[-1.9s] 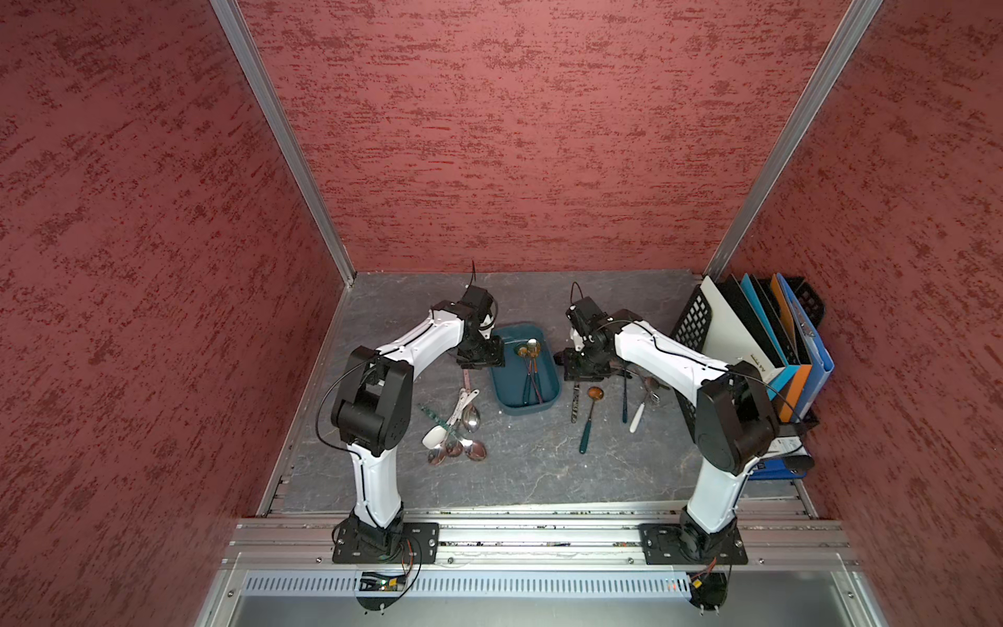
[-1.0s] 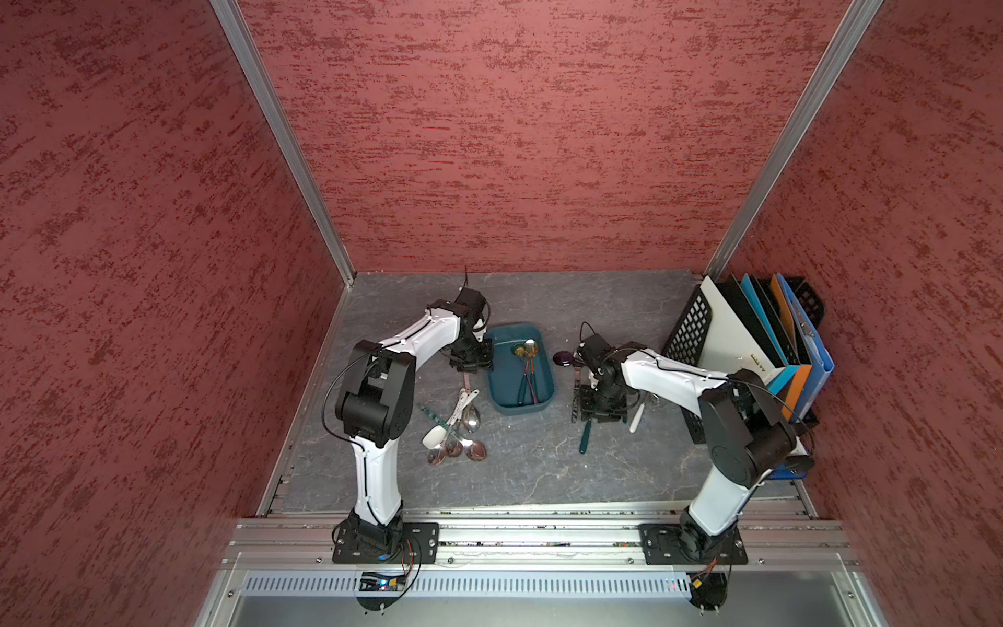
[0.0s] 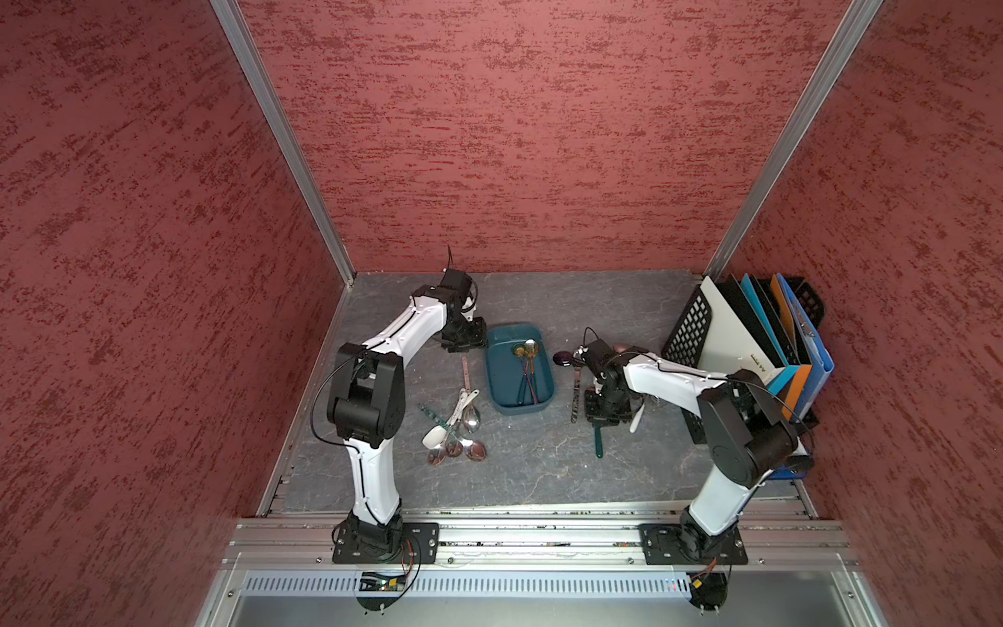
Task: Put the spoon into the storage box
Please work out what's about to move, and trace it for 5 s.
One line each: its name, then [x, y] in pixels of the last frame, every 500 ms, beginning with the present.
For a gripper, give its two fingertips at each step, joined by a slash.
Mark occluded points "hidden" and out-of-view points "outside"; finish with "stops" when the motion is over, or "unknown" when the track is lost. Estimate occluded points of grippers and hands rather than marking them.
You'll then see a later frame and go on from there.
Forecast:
copper spoon with teal handle: [597, 423] [589, 392] [562, 369] [527, 359] [522, 371] stops
robot's left gripper: [469, 349]/[487, 346] [460, 339]/[478, 334] [453, 356]/[471, 349] [449, 364]/[467, 356] [448, 364]/[466, 356] [447, 364]/[465, 356] [447, 359]/[466, 352] [458, 341]/[478, 336] [468, 339]/[490, 335] [466, 342]/[488, 339] [463, 345]/[485, 341]
robot's right gripper: [594, 426]/[598, 427] [594, 403]/[597, 403] [567, 362]/[570, 362] [533, 358]/[536, 358] [528, 372]/[531, 372] [528, 377]/[531, 377] [526, 378]/[535, 378] [536, 362]/[548, 359] [568, 371]/[580, 367] [576, 357]/[586, 351] [580, 358]/[589, 352]

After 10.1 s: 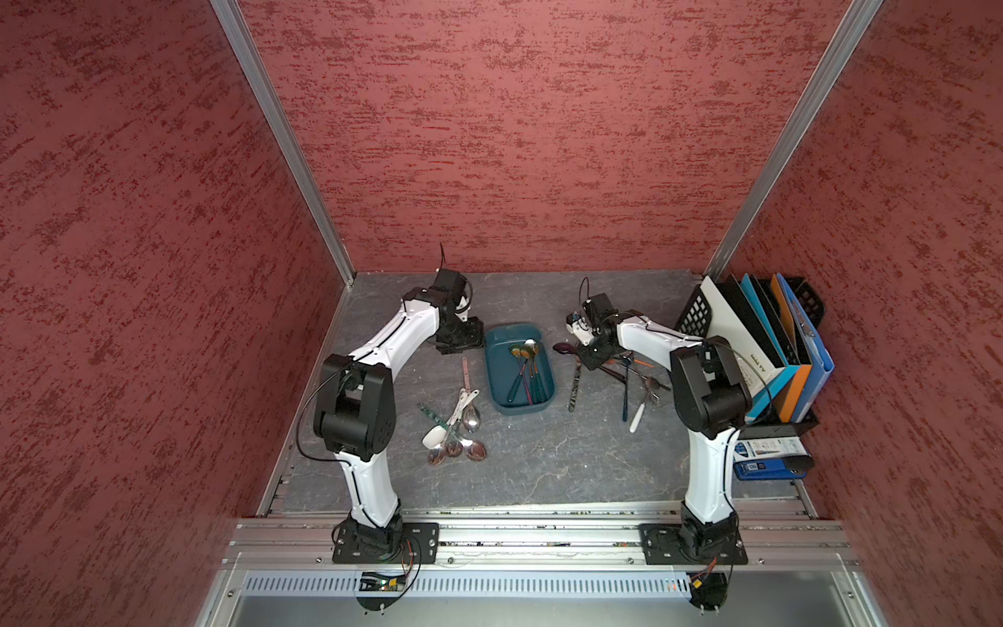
purple spoon: [589, 362] [591, 379] [591, 387] [591, 387] [591, 387] [591, 385] [590, 382] [584, 368] [562, 352] [535, 360] [527, 368]
black spoon: [591, 365] [591, 382] stops
robot's left gripper: [463, 350]/[485, 346] [467, 351]/[489, 347] [470, 351]/[492, 347] [470, 352]/[492, 348] [470, 352]/[492, 348] [470, 352]/[492, 348] [470, 352]/[492, 348] [466, 348]/[488, 342] [454, 346]/[475, 337] [448, 346]/[469, 338] [444, 347]/[465, 338]
robot's right gripper: [585, 362]/[590, 359] [588, 378]/[591, 377] [587, 387]/[595, 384] [585, 378]/[590, 376] [586, 381]/[590, 379] [587, 379]/[588, 378] [588, 375]/[588, 374] [582, 363]/[582, 363] [551, 343]/[551, 343] [533, 357]/[533, 357] [526, 356]/[527, 356]

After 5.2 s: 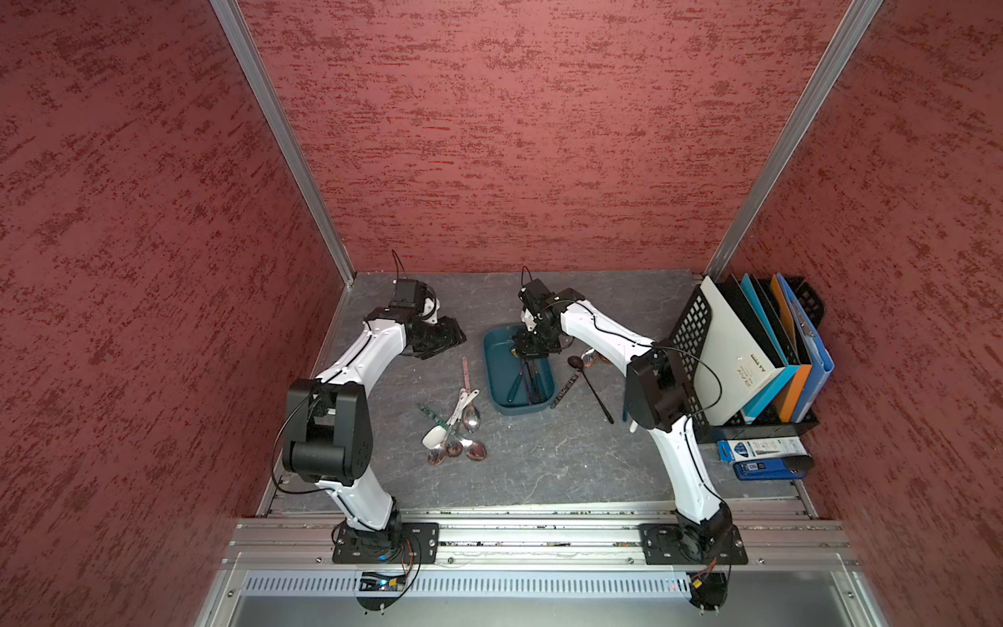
black spoon: [591, 389] [591, 389] [591, 389] [591, 389] [591, 389] [591, 389] [591, 388] [591, 387] [591, 385] [580, 374] [554, 353]
robot's left gripper: [444, 348]/[465, 339] [444, 348]/[465, 339] [449, 348]/[471, 340] [468, 341]/[491, 336] [470, 342]/[494, 338] [468, 347]/[492, 343] [467, 347]/[491, 342] [466, 347]/[490, 342] [462, 345]/[486, 340] [455, 343]/[478, 336] [454, 346]/[476, 338]
robot's right gripper: [527, 358]/[528, 358] [527, 364]/[528, 364] [533, 368]/[543, 366] [557, 359]/[569, 353] [581, 374]/[593, 369] [580, 378]/[590, 374] [582, 382]/[589, 379] [585, 382]/[589, 380] [587, 381]/[588, 380] [581, 359]/[582, 358] [547, 350]/[548, 350]

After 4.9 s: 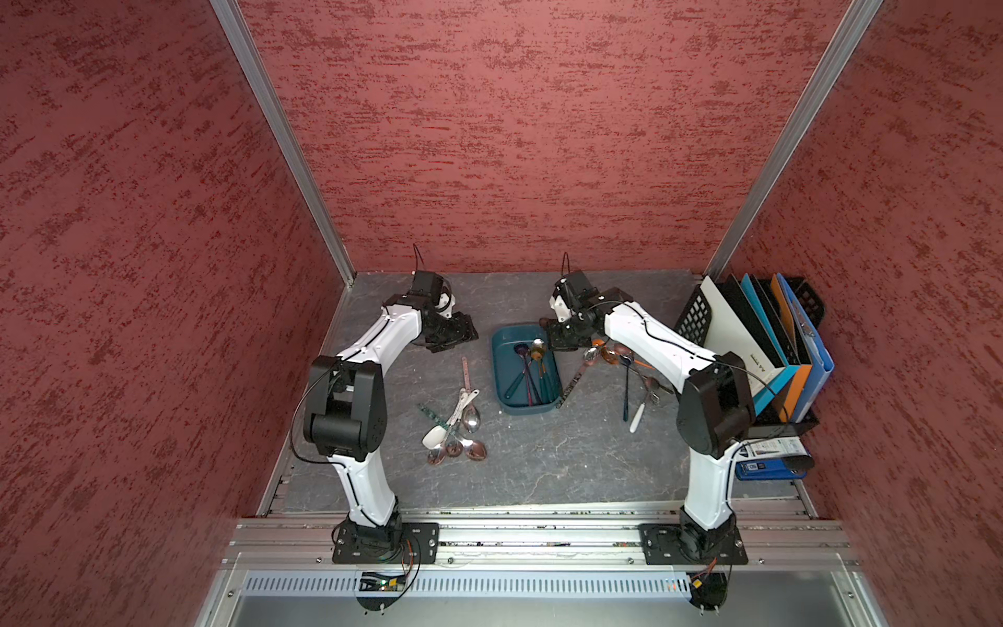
black spoon: [556, 351] [541, 361] [538, 368] stops
silver spoon with patterned handle: [577, 379] [577, 379] [577, 379] [577, 379] [577, 379] [577, 379] [577, 379] [577, 380] [583, 381] [580, 363] [573, 349]
robot's right gripper: [551, 347]/[552, 347] [540, 360]/[541, 360] [533, 355]/[534, 355] [536, 361]/[538, 361] [545, 360]/[556, 360] [576, 363]/[590, 365] [574, 373]/[589, 377] [575, 377]/[586, 380] [580, 380]/[584, 380] [585, 381]/[589, 381] [570, 338]/[574, 338]

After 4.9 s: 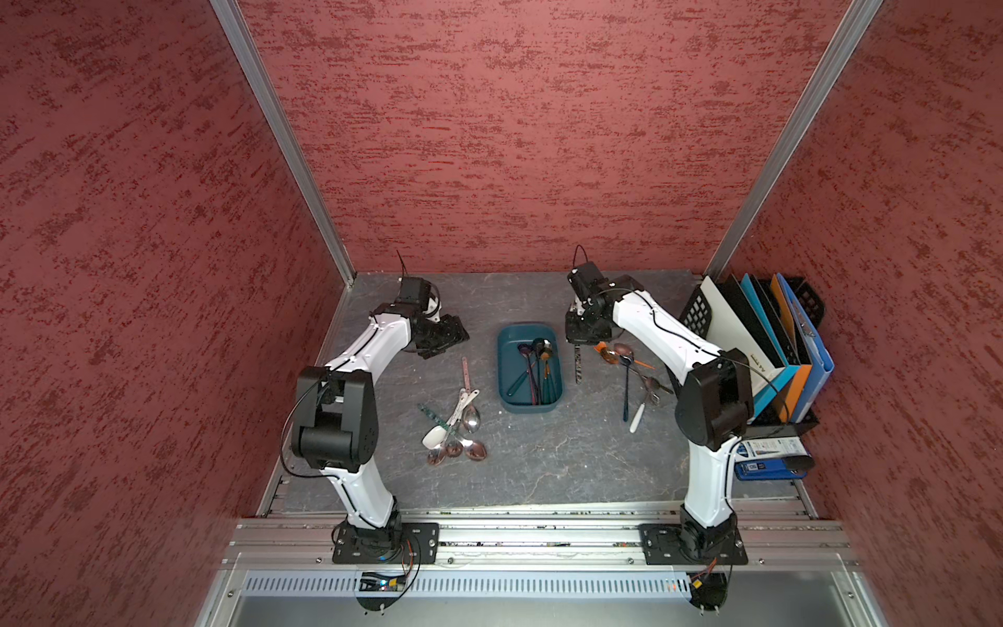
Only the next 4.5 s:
silver spoon with patterned handle: [577, 348] [549, 357] [545, 366] stops
robot's left gripper: [446, 348]/[468, 337] [444, 348]/[466, 337] [444, 348]/[466, 337] [448, 346]/[472, 337] [457, 337]/[482, 332] [467, 334]/[492, 330] stops
robot's right gripper: [574, 342]/[578, 342] [544, 351]/[548, 351] [542, 363]/[545, 363] [540, 365]/[544, 365] [543, 361]/[554, 359] [573, 349]/[584, 347] [616, 360]/[626, 359] [630, 360]/[638, 358] [634, 367]/[642, 365] [636, 368]/[641, 367]

